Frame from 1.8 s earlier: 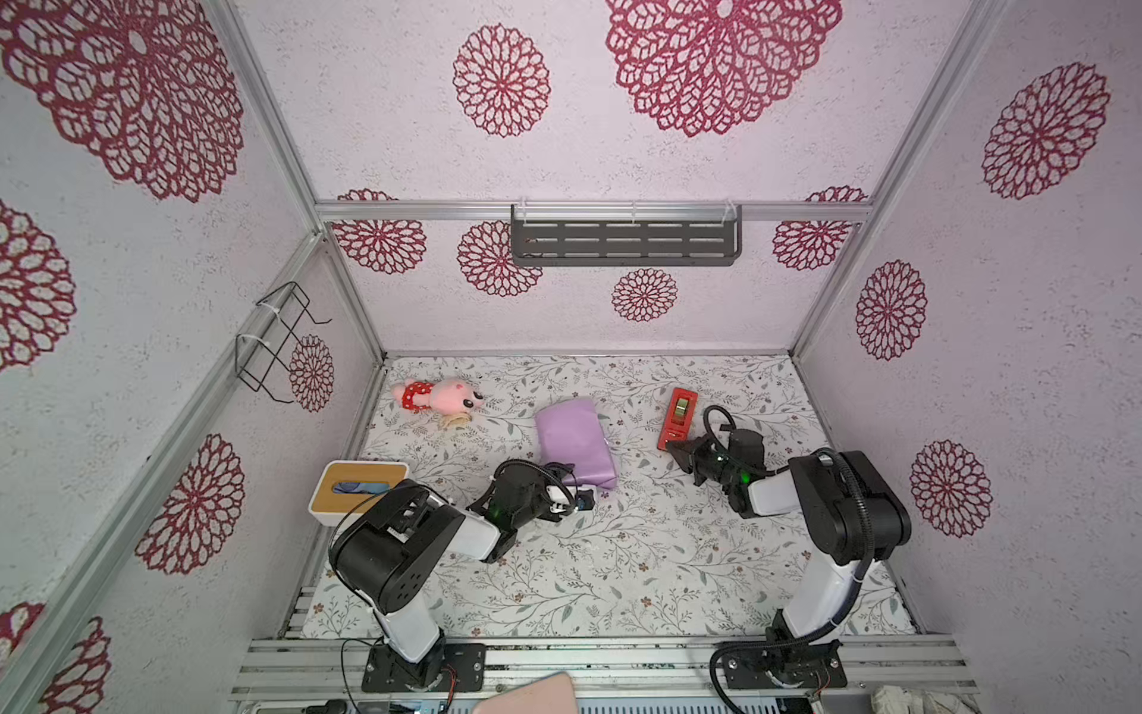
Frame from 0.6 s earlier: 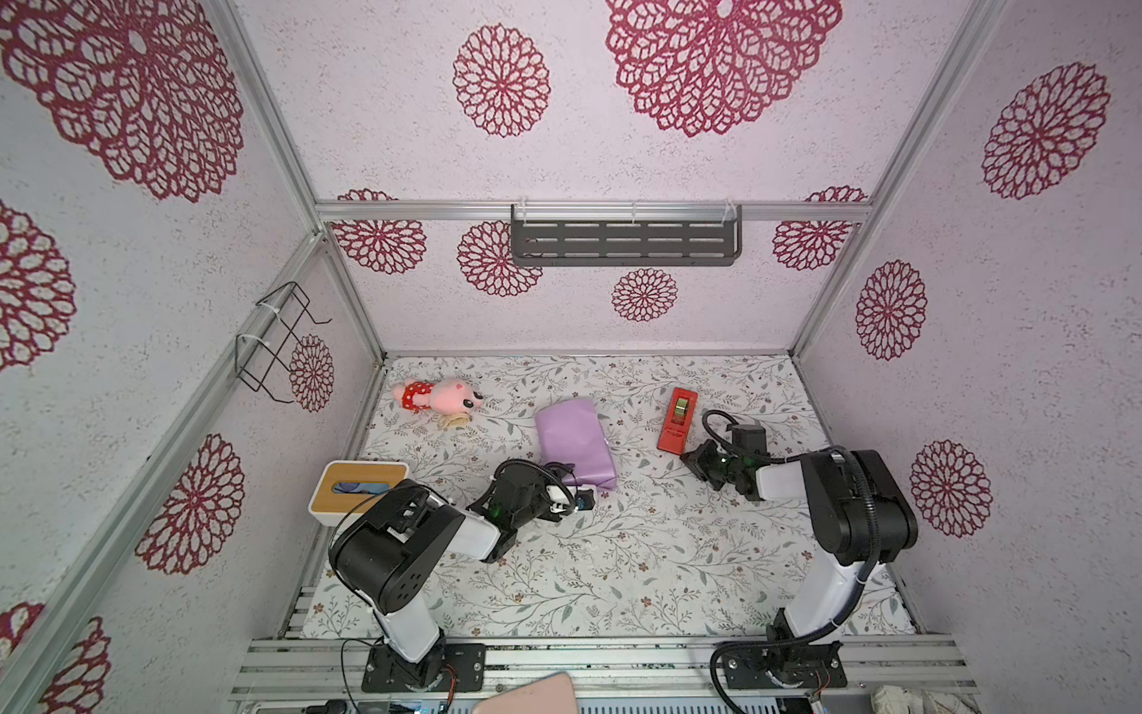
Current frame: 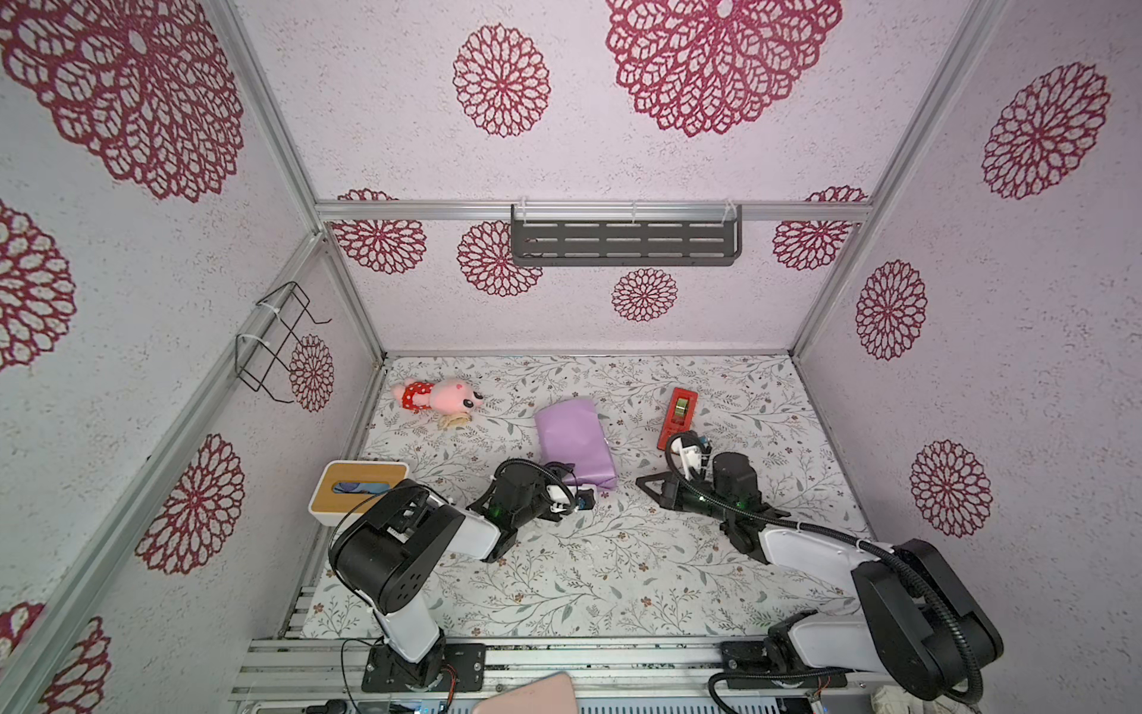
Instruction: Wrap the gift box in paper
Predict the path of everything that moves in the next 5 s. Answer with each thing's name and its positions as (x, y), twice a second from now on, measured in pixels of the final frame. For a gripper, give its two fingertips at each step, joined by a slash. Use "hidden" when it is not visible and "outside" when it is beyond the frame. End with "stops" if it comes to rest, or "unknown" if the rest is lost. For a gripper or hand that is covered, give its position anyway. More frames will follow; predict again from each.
robot's right gripper: (637, 481)/(639, 481) (592, 500)/(594, 500) (584, 492)/(585, 492) (584, 490)/(584, 490) (588, 495)/(589, 495) (589, 492)/(590, 492) (583, 489)/(584, 489) stops

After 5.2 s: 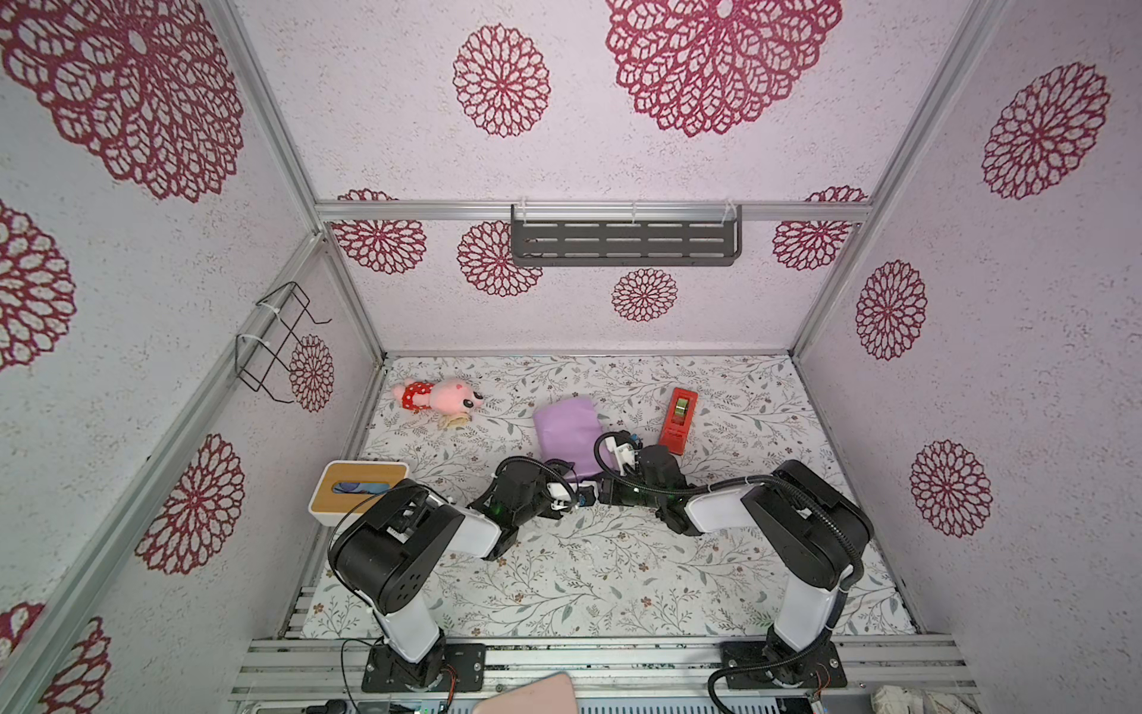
robot's left gripper: (571, 464)/(576, 486) (572, 464)/(576, 486) (571, 464)/(576, 486) (571, 464)/(576, 485) (571, 464)/(576, 485) (570, 463)/(574, 484) (570, 463)/(574, 484) (570, 463)/(574, 484) (570, 463)/(575, 484) (567, 456)/(576, 486) (523, 423)/(563, 437)
robot's right gripper: (582, 483)/(583, 483) (581, 480)/(586, 483) (581, 478)/(590, 484) (593, 484)/(606, 492) (581, 481)/(586, 483) (581, 484)/(584, 485) (592, 485)/(595, 486) (589, 483)/(593, 484) (579, 472)/(583, 473) (581, 471)/(585, 472) (605, 419)/(622, 426)

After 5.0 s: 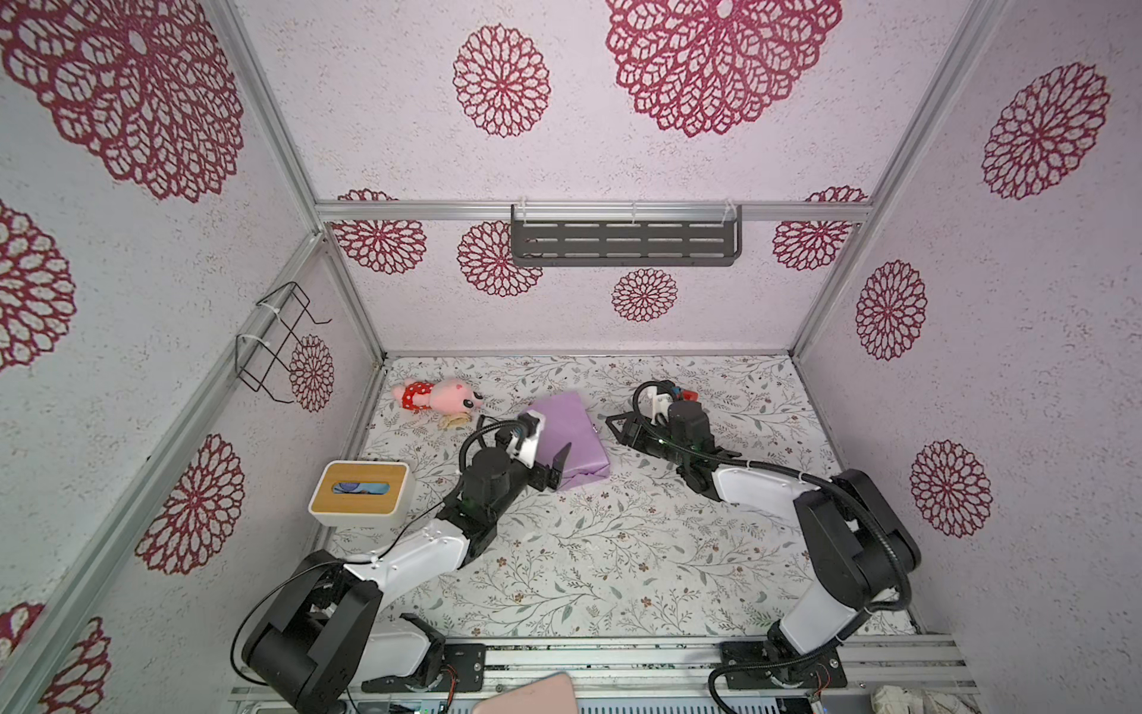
gift box in purple paper: (569, 439) (566, 439) (585, 464) stops
robot's left gripper: (528, 424)/(567, 443) (528, 462)/(554, 447) (554, 492)/(580, 478) (535, 487)/(562, 470) (535, 490)/(562, 474) (541, 481)/(568, 463) (554, 466)/(577, 446) (556, 444)/(579, 424) (558, 456)/(584, 442) (540, 464)/(577, 454) (535, 457)/(570, 449)
robot's right gripper: (608, 419)/(624, 426) (581, 440)/(598, 447) (600, 488)/(625, 490) (586, 507)/(616, 478) (590, 504)/(613, 475) (610, 465)/(643, 453) (591, 454)/(612, 462) (594, 434)/(613, 441) (597, 450)/(616, 453) (596, 453)/(617, 455) (599, 439)/(625, 437)

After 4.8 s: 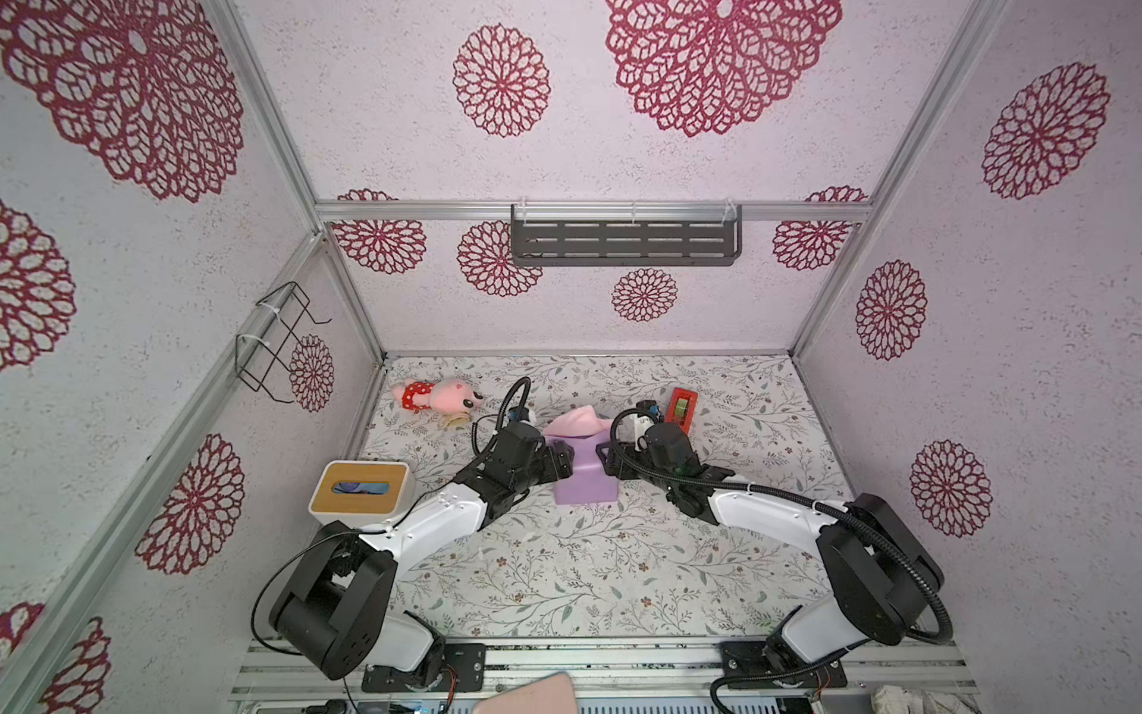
robot's left gripper: (537, 459)/(572, 451) (537, 445)/(565, 439) (540, 439)/(559, 437) (542, 438)/(558, 437) (542, 437)/(559, 437) (545, 437)/(555, 437) (553, 434)/(554, 434) stops
robot's right gripper: (598, 448)/(624, 448) (605, 439)/(627, 437) (610, 437)/(624, 435) (598, 438)/(625, 428) (611, 428)/(626, 425) (609, 429)/(622, 427) (606, 430)/(623, 428) (608, 431)/(615, 430) (608, 430)/(617, 430) (606, 420)/(615, 419) (596, 423)/(621, 420)

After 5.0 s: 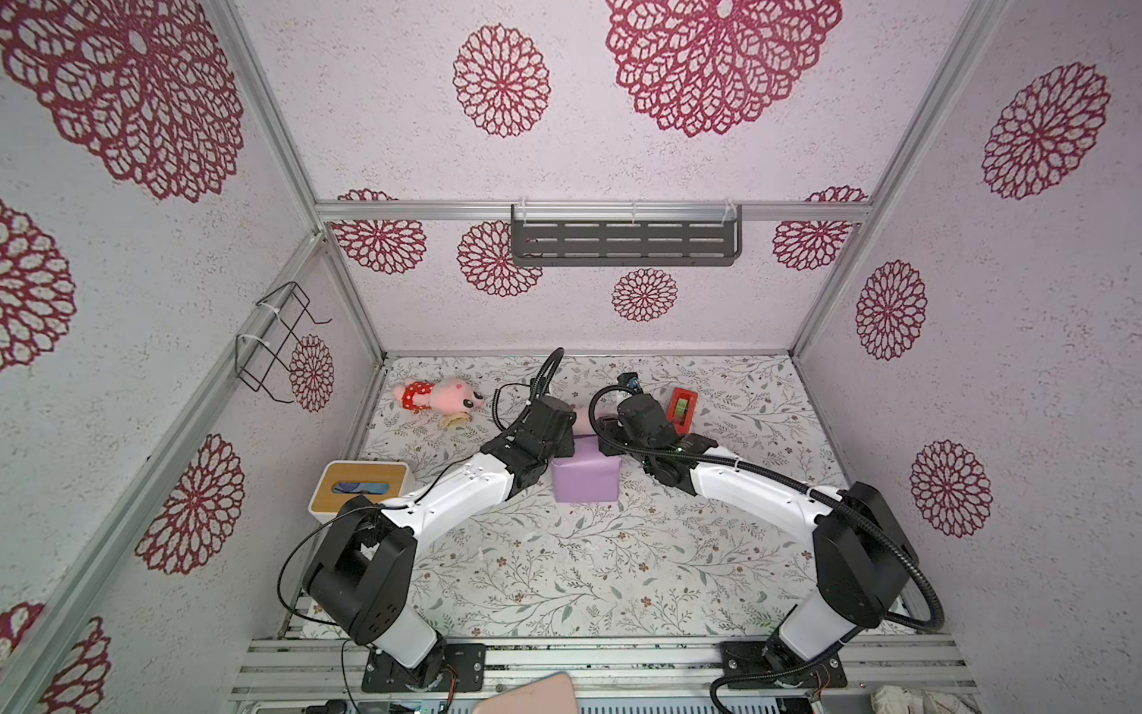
robot's left gripper: (554, 426)/(554, 426) (554, 426)/(554, 426) (554, 426)/(554, 426) (554, 426)/(555, 426) (546, 425)/(563, 424) (515, 434)/(529, 430) (541, 440)/(556, 436) (545, 440)/(566, 435) (540, 440)/(569, 437) stops
robot's right gripper: (596, 423)/(621, 420) (638, 415)/(656, 417) (612, 430)/(628, 432) (603, 434)/(619, 438) (602, 436)/(618, 439) (602, 436)/(618, 439) (602, 436)/(618, 439) (601, 436)/(618, 439) (600, 436)/(618, 440) (591, 437)/(619, 441) (583, 439)/(611, 443)

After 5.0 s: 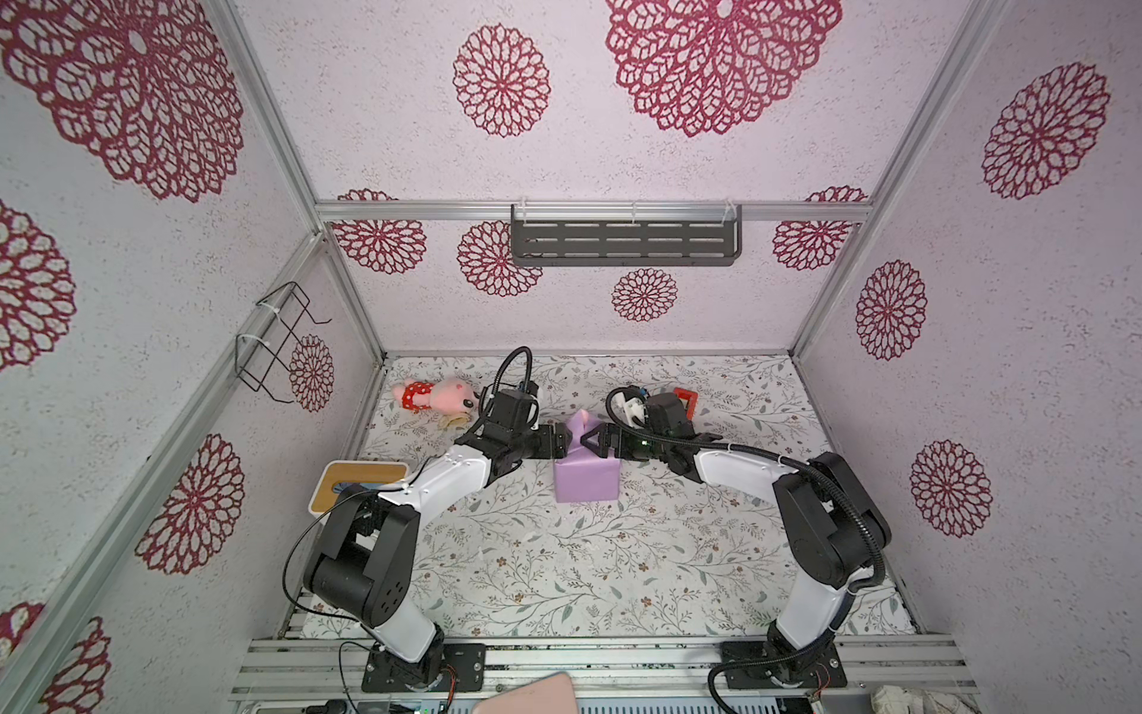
robot's left gripper: (536, 436)/(572, 437) (540, 423)/(571, 433) (563, 424)/(574, 435) (574, 425)/(577, 430) (576, 427)/(576, 428) (575, 427)/(575, 428) (574, 427)/(575, 427) (575, 433)/(575, 433) (574, 439)/(574, 440) (576, 438)/(580, 447) (583, 427)/(588, 438)

